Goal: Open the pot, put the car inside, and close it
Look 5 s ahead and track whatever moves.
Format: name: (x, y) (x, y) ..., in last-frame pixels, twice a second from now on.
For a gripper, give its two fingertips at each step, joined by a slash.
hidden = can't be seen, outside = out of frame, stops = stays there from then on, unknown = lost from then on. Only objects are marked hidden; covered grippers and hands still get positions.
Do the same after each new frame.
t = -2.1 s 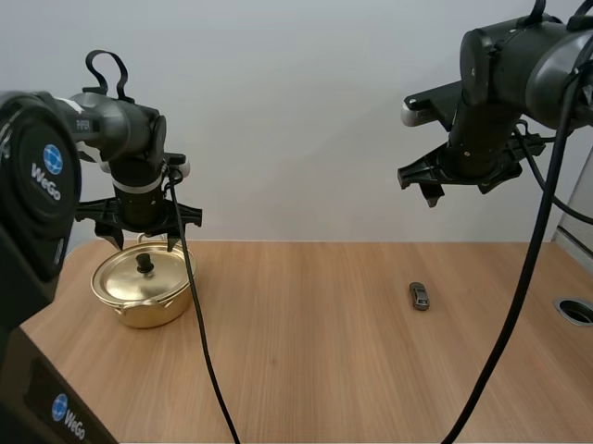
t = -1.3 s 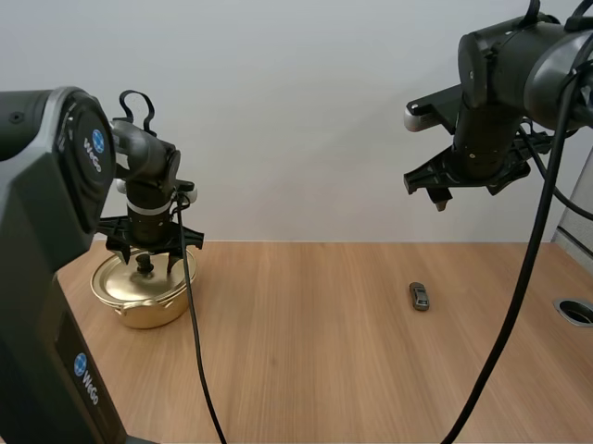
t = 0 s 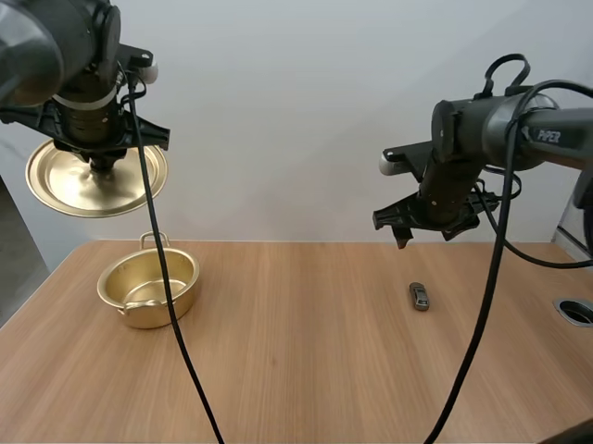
gold pot lid with black knob: (96, 175) (84, 166) (72, 157) (62, 150) (64, 148) (55, 134) (20, 89) (7, 79) stops
small gray toy car: (419, 296) (419, 296) (420, 296) (421, 296) (421, 294) (405, 274) (337, 217) (244, 220) (194, 239) (153, 256) (155, 267)
left gripper: (95, 170)/(108, 171) (77, 158)/(93, 159) (59, 146)/(77, 147) (46, 136)/(64, 137) (48, 135)/(67, 136) (47, 130)/(68, 131) outside outside outside outside outside
right gripper: (401, 249)/(447, 241) (407, 265)/(449, 258) (412, 281)/(452, 276) (415, 295)/(451, 291) (409, 295)/(438, 294) (396, 273)/(412, 273) (327, 214)/(344, 214) (234, 216)/(250, 216) (186, 239)/(199, 234) (145, 256)/(156, 249) (137, 257)/(150, 248)

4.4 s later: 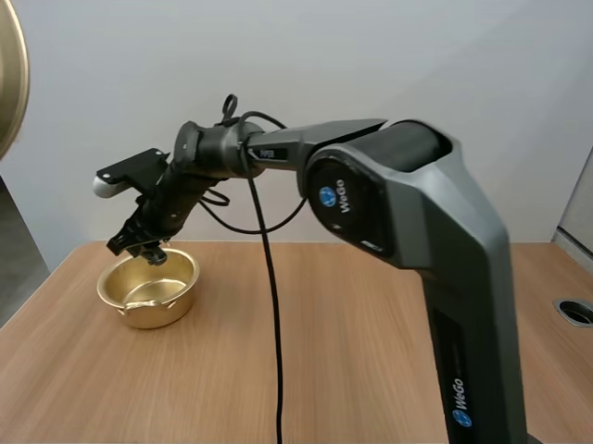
gold pot lid with black knob: (3, 78) (2, 78) (2, 79) (10, 98) (50, 193) (113, 216) (127, 232) (142, 249) (144, 267) (148, 272) (151, 273)
small gray toy car: (153, 253) (155, 265) (156, 276) (158, 285) (158, 285) (158, 285) (158, 285) (158, 285) hidden hidden hidden
left gripper: outside outside outside outside (44, 230)/(67, 231) (100, 215)/(117, 216) (118, 229)/(134, 230) (136, 244)/(150, 244) (139, 262)/(152, 263) (143, 268)/(156, 269) (147, 269)/(160, 270)
right gripper: (146, 256)/(158, 249) (139, 257)/(152, 248) (131, 258)/(146, 247) (145, 244)/(162, 231) (247, 172)/(267, 155) (334, 48)/(372, 33) outside outside outside outside outside

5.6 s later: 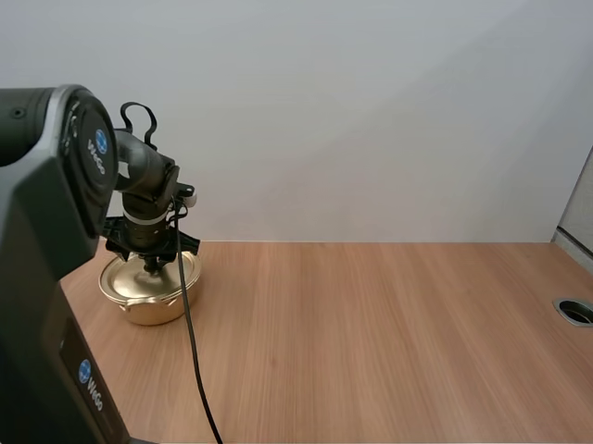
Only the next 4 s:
gold pot lid with black knob: (149, 275) (135, 271) stops
left gripper: (125, 262)/(160, 271) (85, 186)/(133, 197) (57, 115)/(111, 124) (42, 126)/(109, 133) (26, 137)/(107, 142) (42, 245)/(134, 241) (74, 328)/(159, 326) (85, 340)/(170, 342) (85, 340)/(170, 341)
right gripper: outside outside outside outside (415, 184)/(491, 180) (420, 287)/(510, 295) (431, 330)/(514, 335) (429, 344)/(514, 356) (429, 345)/(514, 357)

